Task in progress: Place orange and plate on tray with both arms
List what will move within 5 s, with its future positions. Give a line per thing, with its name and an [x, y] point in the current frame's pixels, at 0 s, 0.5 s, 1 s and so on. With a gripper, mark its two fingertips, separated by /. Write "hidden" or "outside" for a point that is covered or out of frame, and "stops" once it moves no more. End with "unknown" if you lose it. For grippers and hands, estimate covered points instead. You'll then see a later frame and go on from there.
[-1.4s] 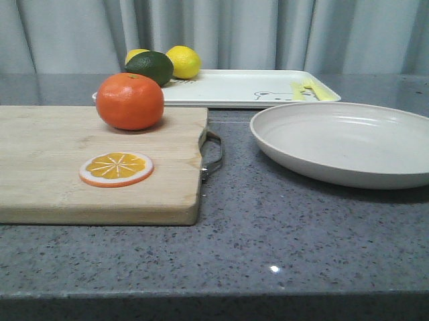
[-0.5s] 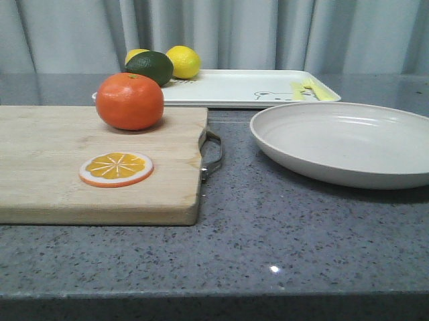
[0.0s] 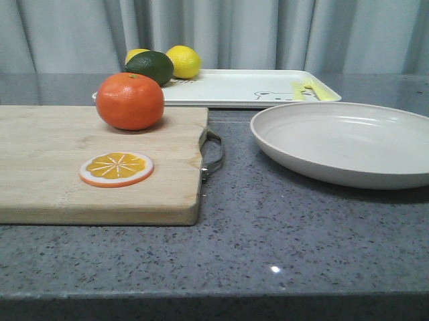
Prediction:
robot's left gripper: outside outside outside outside outside outside outside [77, 21]/[126, 13] [113, 67]/[162, 58] [119, 100]/[168, 94] [122, 105]/[161, 100]

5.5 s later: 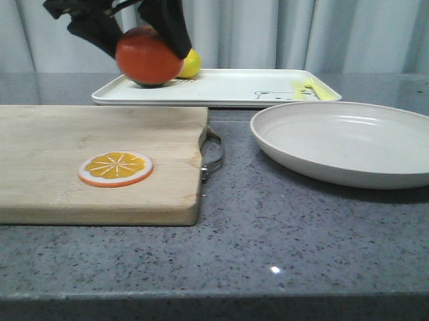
whole orange: [149, 56] [272, 53] [313, 91] [347, 120] stops
robot's left gripper: [143, 58]/[181, 49] [261, 58]/[307, 49] [331, 105]/[382, 102] [328, 121]/[379, 120] [321, 109]/[390, 108] [315, 61]/[373, 59] [289, 14]/[320, 10] outside outside outside outside

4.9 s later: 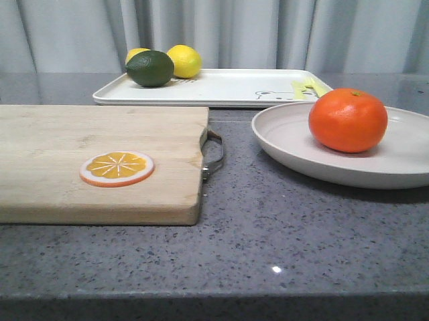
whole orange: [347, 120] [347, 120] [350, 122] [341, 120] [295, 43] [268, 48] [241, 53] [235, 62] [235, 63] [235, 64] [233, 70]
round white plate: [354, 144] [354, 144] [357, 147] [349, 144] [309, 64] [278, 65] [247, 67] [240, 72] [239, 72] [239, 73] [237, 80]
robot's right gripper: outside outside outside outside [387, 56]/[390, 57] [324, 40]/[326, 41] [298, 63]/[300, 63] [294, 72]/[296, 72] [293, 71]/[295, 72] [292, 71]/[295, 72] [286, 67]/[301, 73]

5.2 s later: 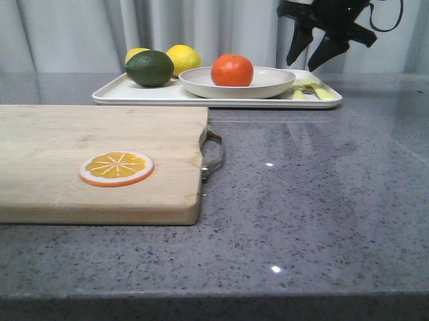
robot's right gripper: [294, 58]/[311, 64] [318, 11]/[318, 11] outside outside outside outside outside stops

